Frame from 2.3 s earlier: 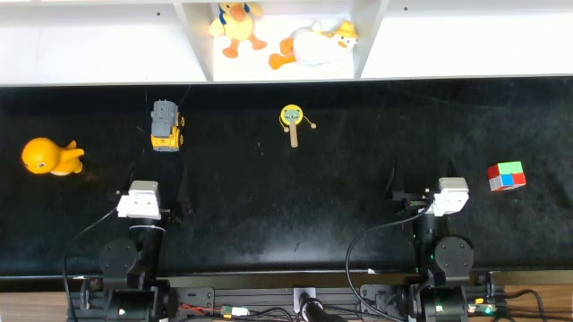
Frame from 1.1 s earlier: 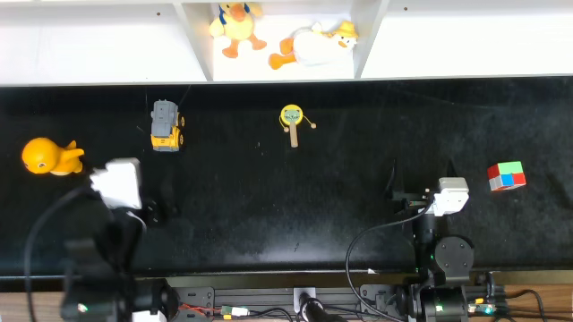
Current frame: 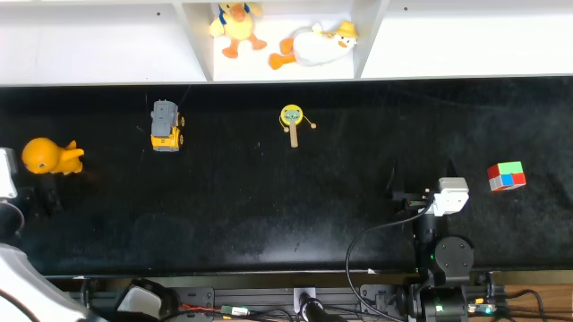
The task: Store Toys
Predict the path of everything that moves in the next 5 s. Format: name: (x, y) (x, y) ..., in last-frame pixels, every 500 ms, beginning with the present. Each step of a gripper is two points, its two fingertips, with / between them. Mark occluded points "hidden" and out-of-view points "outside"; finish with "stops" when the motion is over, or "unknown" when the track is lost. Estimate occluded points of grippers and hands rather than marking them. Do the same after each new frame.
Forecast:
orange rubber dinosaur: (52, 157) (52, 157) (51, 155) (56, 124) (46, 90) (40, 75) (47, 63) (50, 57) stops
robot's left gripper: (8, 185)/(59, 174) (18, 162)/(64, 155) (37, 158)/(45, 156) (49, 121)/(56, 119) (27, 87)/(33, 84) (34, 68)/(39, 66) (38, 62)/(43, 59) (46, 52)/(51, 50) (30, 59)/(73, 37) (22, 74)/(67, 50) (77, 140)/(123, 121)

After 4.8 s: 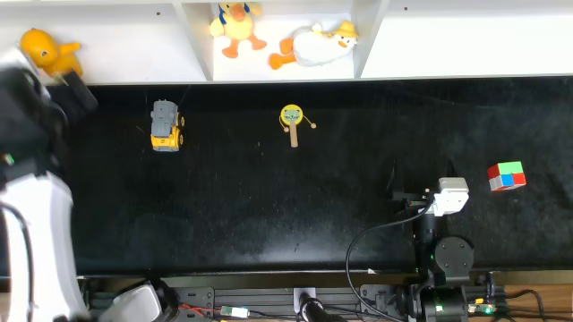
yellow and grey toy truck: (167, 126) (167, 126) (167, 126) (167, 126) (164, 123) (150, 121) (145, 92) (151, 56) (155, 50) stops
robot's left gripper: (31, 108)/(77, 83) (114, 148)/(160, 137) (139, 139)/(181, 131) (147, 131)/(178, 125) (153, 124)/(172, 121) (136, 129)/(158, 125) (131, 97)/(154, 93) (138, 53)/(160, 49) (130, 56)/(174, 48) (104, 127)/(153, 115) (145, 157)/(194, 166)

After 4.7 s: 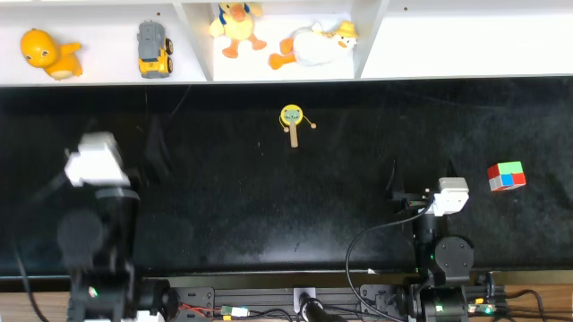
yellow rattle drum: (293, 123) (293, 123) (293, 123) (293, 123) (293, 123) (293, 123) (293, 123) hidden hidden (424, 108) (403, 64)
robot's left gripper: (104, 124)/(161, 125) (148, 162)/(195, 171) stops
robot's right gripper: (399, 160)/(449, 160) (399, 160)/(449, 160) (399, 160)/(449, 160) (401, 159)/(451, 160) (364, 157)/(414, 159) (300, 134)/(345, 136) (283, 144)/(323, 144) (294, 138)/(300, 138) (318, 149)/(321, 149) (417, 137)/(421, 137) (404, 72)/(408, 71)

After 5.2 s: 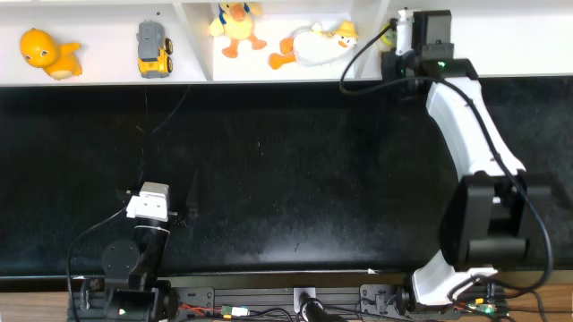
multicoloured puzzle cube: hidden hidden hidden hidden hidden (507, 176) (506, 177) (503, 169) (498, 123) (493, 77) (491, 58)
robot's right gripper: (393, 58)/(397, 58) (374, 65)/(411, 58) (420, 145)/(471, 138) (419, 137)/(471, 131) (506, 179)/(561, 176) (496, 186)/(540, 180) (481, 177)/(518, 169) (494, 177)/(514, 175) (506, 133)/(529, 129) (489, 63)/(511, 58) (481, 51)/(502, 46)

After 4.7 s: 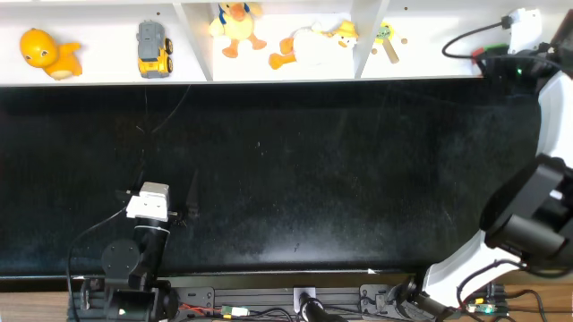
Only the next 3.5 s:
robot's right gripper: (481, 58)/(502, 53) (471, 52)/(513, 43) (462, 81)/(510, 72) (402, 127)/(451, 124) (404, 154)/(452, 158) (395, 161)/(443, 159) (387, 162)/(436, 158) (387, 163)/(436, 158)

